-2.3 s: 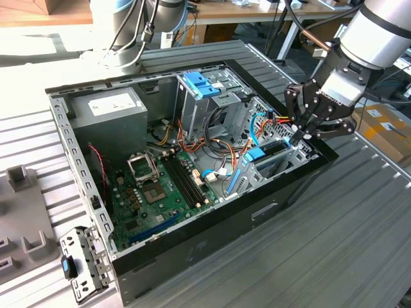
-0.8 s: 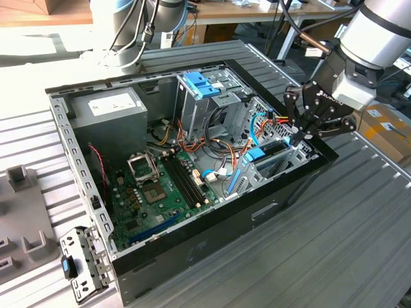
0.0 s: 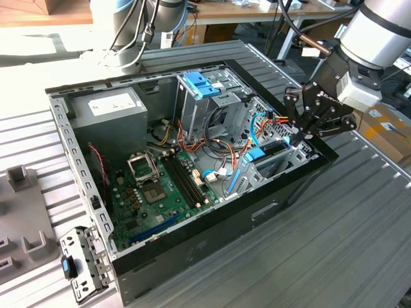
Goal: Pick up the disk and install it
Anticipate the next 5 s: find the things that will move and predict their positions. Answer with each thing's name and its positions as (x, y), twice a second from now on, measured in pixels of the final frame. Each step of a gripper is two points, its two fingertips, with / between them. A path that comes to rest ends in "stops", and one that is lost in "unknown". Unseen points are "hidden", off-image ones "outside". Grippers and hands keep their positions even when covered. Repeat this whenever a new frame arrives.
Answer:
gripper: (294, 141)/(294, 141) (294, 141)/(294, 141) (294, 141)/(294, 141) (294, 141)/(294, 141) (289, 140)/(299, 143) (287, 138)/(303, 142) (293, 135)/(309, 139) (298, 130)/(313, 135) (298, 128)/(312, 132) (295, 123)/(310, 128) (294, 120)/(308, 124)

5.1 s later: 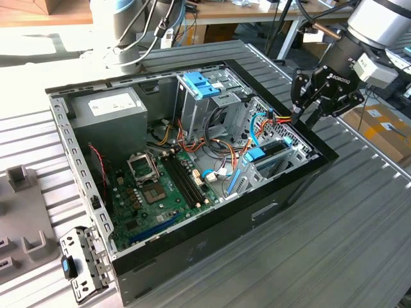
black SATA power cable plug: (299, 120) (299, 120) (299, 120) (299, 120) (299, 120) (299, 120) (299, 121) (298, 118) (296, 115) (294, 112) (292, 113)
gripper: (294, 119)/(308, 124) (293, 116)/(307, 120) (294, 114)/(308, 119) (294, 115)/(308, 119) (294, 115)/(308, 119) (295, 115)/(308, 119) (299, 117)/(303, 118) (299, 117)/(303, 118) (298, 111)/(301, 112) (295, 106)/(298, 107) (293, 107)/(296, 108)

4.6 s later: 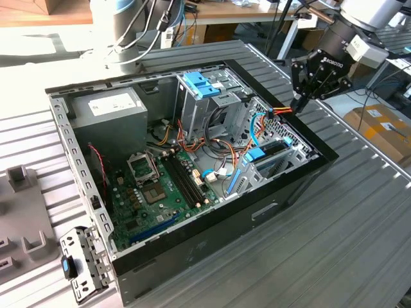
black SATA power cable plug: (294, 111) (291, 114) (288, 117) (280, 128) (274, 134) stops
gripper: (294, 106)/(297, 107) (293, 108)/(296, 109) (289, 112)/(292, 113) (285, 118)/(288, 119) (275, 130)/(279, 131) stops

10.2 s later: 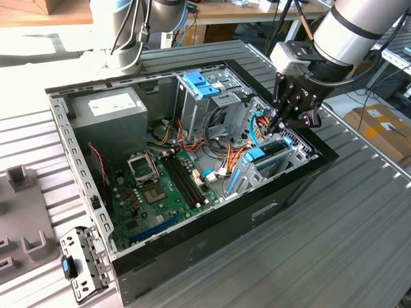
black SATA power cable plug: (270, 130) (269, 130) (269, 130) (268, 130) (266, 128) (265, 127) (269, 133) (272, 135) (272, 136) stops
gripper: (274, 126)/(275, 129) (274, 127)/(275, 129) (273, 127)/(275, 130) (272, 127)/(274, 130) (268, 122)/(270, 125) (269, 123)/(271, 126) (271, 127)/(273, 129) (275, 133)/(277, 136) (278, 137)/(280, 140) stops

